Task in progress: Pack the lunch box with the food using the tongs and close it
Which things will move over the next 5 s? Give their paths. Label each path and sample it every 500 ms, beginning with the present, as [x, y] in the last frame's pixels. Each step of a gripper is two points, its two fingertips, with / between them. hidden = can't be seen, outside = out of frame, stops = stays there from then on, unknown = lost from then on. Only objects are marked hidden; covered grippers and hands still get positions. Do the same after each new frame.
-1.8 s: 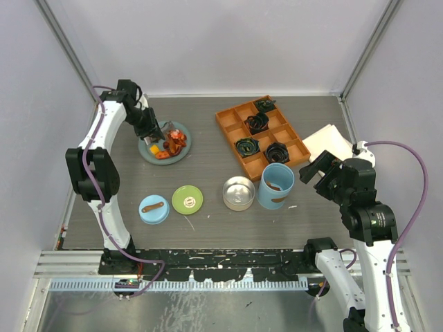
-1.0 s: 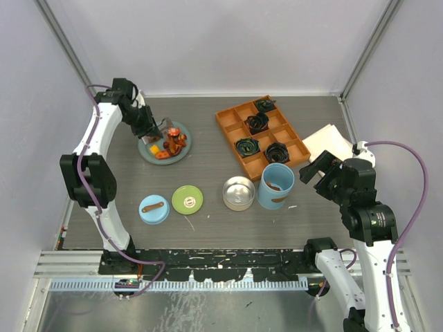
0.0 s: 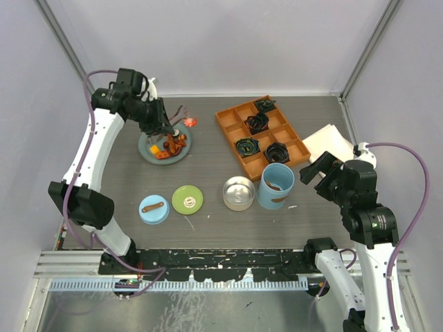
metal tongs: [168, 124] [197, 130] [237, 160] [250, 171] [251, 172] [250, 168] [236, 163] [197, 153] [163, 145] stops
red shrimp: [190, 122] [223, 129] [264, 161] [273, 173] [273, 176] [275, 179] stops
robot's left gripper: [168, 133]/[172, 132] [195, 140]/[199, 141] [231, 168]/[235, 170] [244, 178]/[248, 180] [245, 180]/[249, 183] [246, 177]/[253, 181] [216, 157]/[224, 160] [178, 153]/[186, 152] [164, 160]/[171, 159] [161, 161]/[167, 160] [161, 162]/[168, 161]

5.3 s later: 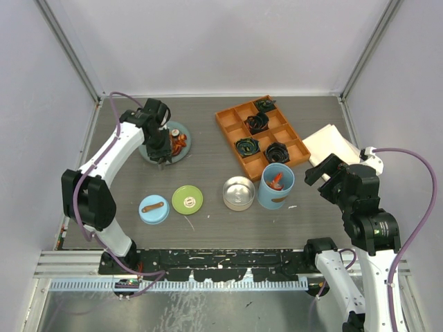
metal tongs: [163, 149] [165, 152] [165, 151] [165, 149] [168, 145] [188, 152] [219, 168] [247, 182] [249, 183] [246, 184] [224, 161]
brown meat slice: hidden hidden [171, 140] [171, 139] [176, 132] [204, 138] [246, 156] [282, 172] [281, 177] [276, 184] hidden
robot's left gripper: [164, 161]/[169, 161] [166, 164]/[172, 163] [166, 163]/[170, 162] [164, 161]/[168, 160] [166, 153]/[170, 152] [181, 150]/[185, 150] [213, 163]/[216, 163] [240, 191]/[243, 193] [241, 192]/[245, 194] [238, 190]/[244, 194] [229, 173]/[235, 177]

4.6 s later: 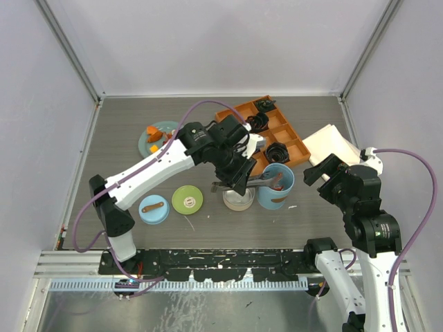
metal tongs: [246, 183] [216, 153] [181, 145] [149, 143] [145, 147] [147, 151] [148, 152] [147, 149] [148, 141] [182, 142] [230, 159]
yellow corn piece: [154, 149] hidden hidden [154, 149] [154, 149] [154, 149] hidden [150, 140] [150, 130] [189, 124] [247, 143]
robot's left gripper: [238, 188]/[244, 193] [217, 164]/[223, 167] [171, 156]/[177, 154] [148, 154]/[154, 151] [144, 160]/[151, 157] [146, 164]/[154, 161] [148, 165]/[154, 163] [144, 162]/[150, 159] [145, 153]/[151, 150] [179, 148]/[185, 148] [227, 169]/[232, 172]

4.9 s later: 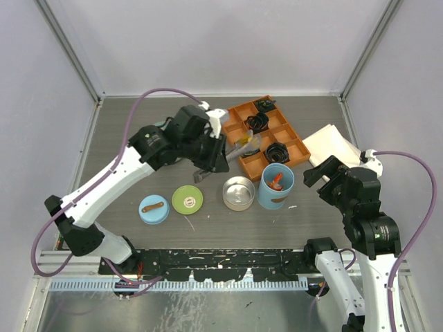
metal tongs: [228, 156] [245, 174] [250, 177] [246, 170] [212, 146] [172, 136] [138, 130] [139, 133] [143, 135] [146, 135] [149, 135]
yellow corn piece: [244, 140] [269, 163] [278, 183] hidden hidden hidden hidden hidden hidden hidden hidden
robot's left gripper: [222, 166]/[228, 168] [240, 183]/[245, 187] [240, 183]/[247, 189] [236, 176]/[243, 183] [204, 153]/[213, 157] [164, 137]/[174, 139] [132, 141]/[141, 139] [135, 146]/[143, 143] [139, 145]/[148, 142] [143, 143]/[151, 139] [146, 144]/[154, 139]

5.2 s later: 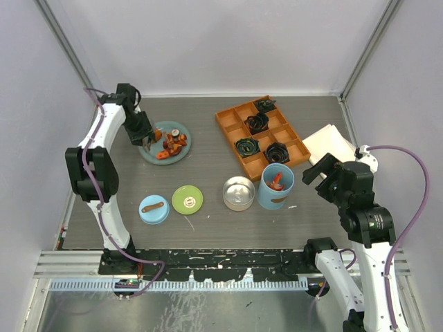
metal tongs: [150, 136] [152, 138] [152, 138] [151, 139] [150, 141] [149, 145] [146, 146] [145, 147] [146, 149] [148, 151] [151, 147]
orange fried food piece: [156, 133] [156, 133] [156, 133] [156, 133] [155, 133] [154, 134] [154, 134] [154, 134] [154, 134] [154, 133] [157, 123]
robot's left gripper: [147, 146]/[155, 142] [147, 147]/[155, 143] [146, 147]/[155, 144] [149, 147]/[154, 145] [150, 150]/[154, 149] [147, 153]/[155, 151] [143, 159]/[150, 158] [143, 161]/[150, 160] [143, 164]/[149, 163] [146, 165]/[149, 165] [146, 157]/[149, 157]

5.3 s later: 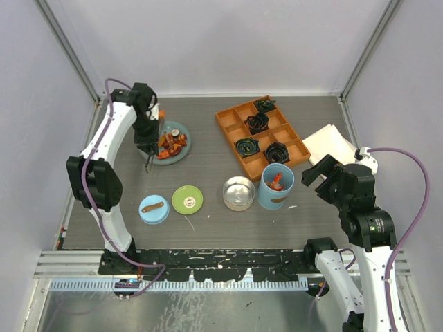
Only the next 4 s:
metal tongs: [154, 144] [192, 147] [221, 162] [238, 187] [240, 192] [242, 193] [238, 183] [201, 148] [155, 144]
orange fried food piece: [161, 115] [206, 114] [246, 128] [271, 157] [275, 164] [278, 176] [279, 185] stops
robot's left gripper: [154, 155]/[157, 155] [188, 157]/[191, 158] [214, 173]/[217, 174] [227, 195]/[230, 198] [233, 200]/[235, 202] [231, 201]/[236, 206] [233, 189]/[237, 193] [197, 155]/[203, 156] [151, 153]/[157, 152]

